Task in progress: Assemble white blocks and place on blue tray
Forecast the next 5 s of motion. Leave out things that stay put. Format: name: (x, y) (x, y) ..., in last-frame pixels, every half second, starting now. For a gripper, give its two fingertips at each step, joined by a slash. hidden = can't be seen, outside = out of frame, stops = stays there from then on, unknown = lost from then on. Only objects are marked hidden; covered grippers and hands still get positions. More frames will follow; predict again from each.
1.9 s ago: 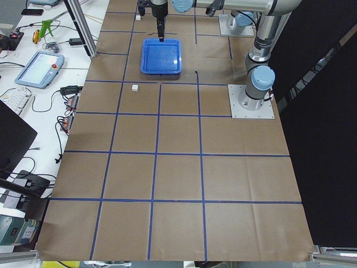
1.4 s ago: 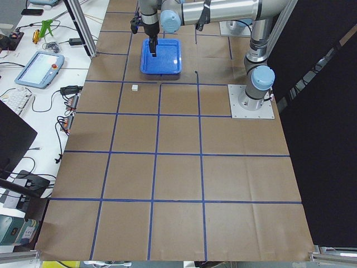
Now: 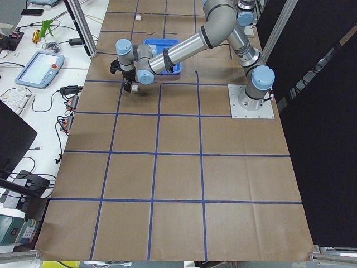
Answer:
small white block: (135, 88) (135, 88) (136, 85) (142, 75) (152, 60) (157, 55) (160, 56) (163, 58) stops
robot's left gripper: (130, 92)/(134, 82) (131, 92)/(135, 83) (133, 89)/(136, 85) (137, 74)/(141, 72) (150, 55)/(155, 54) (158, 54)/(163, 54) (161, 55)/(165, 55) (163, 57)/(167, 57) (164, 58)/(168, 58) (162, 57)/(171, 57) (160, 55)/(173, 55)
robot's right gripper: outside outside outside outside outside (146, 3)/(135, 4) (144, 10)/(133, 11) (145, 14)/(134, 14) (147, 16)/(137, 17) stops

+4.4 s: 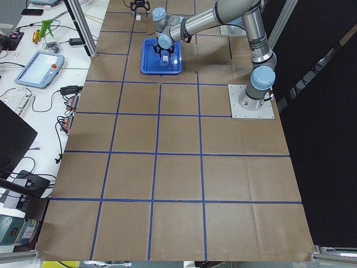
small white block: (138, 17) (140, 17) (141, 14) (141, 10) (141, 5) (144, 8) (147, 18) (150, 28) (155, 38) (160, 47) (163, 50)
robot's left gripper: (162, 57)/(170, 57) (160, 56)/(173, 55) (160, 54)/(172, 54) (161, 46)/(174, 45) (165, 37)/(179, 35) (171, 30)/(185, 27) (174, 29)/(187, 24) (172, 36)/(179, 26) (171, 42)/(174, 31) (170, 49)/(172, 38) (171, 51)/(172, 40)
robot's right gripper: (148, 17)/(137, 18) (146, 18)/(139, 18) (144, 18)/(140, 18) (143, 15)/(138, 15) (144, 7)/(140, 7) (150, 6)/(146, 6) (154, 14)/(150, 15) (154, 28)/(149, 28) (157, 41)/(153, 40) (164, 49)/(159, 48) (167, 51)/(162, 50)

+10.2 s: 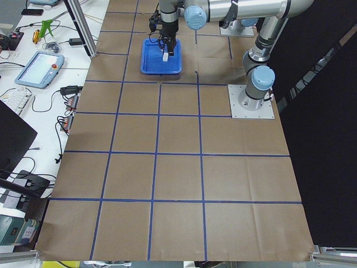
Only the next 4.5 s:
robot's right gripper: (169, 57)/(165, 56) (170, 57)/(165, 56) (170, 57)/(165, 56) (170, 57)/(165, 56) (171, 56)/(164, 56) (172, 55)/(162, 54) (170, 49)/(158, 47) (170, 32)/(158, 31) (170, 14)/(162, 9) outside

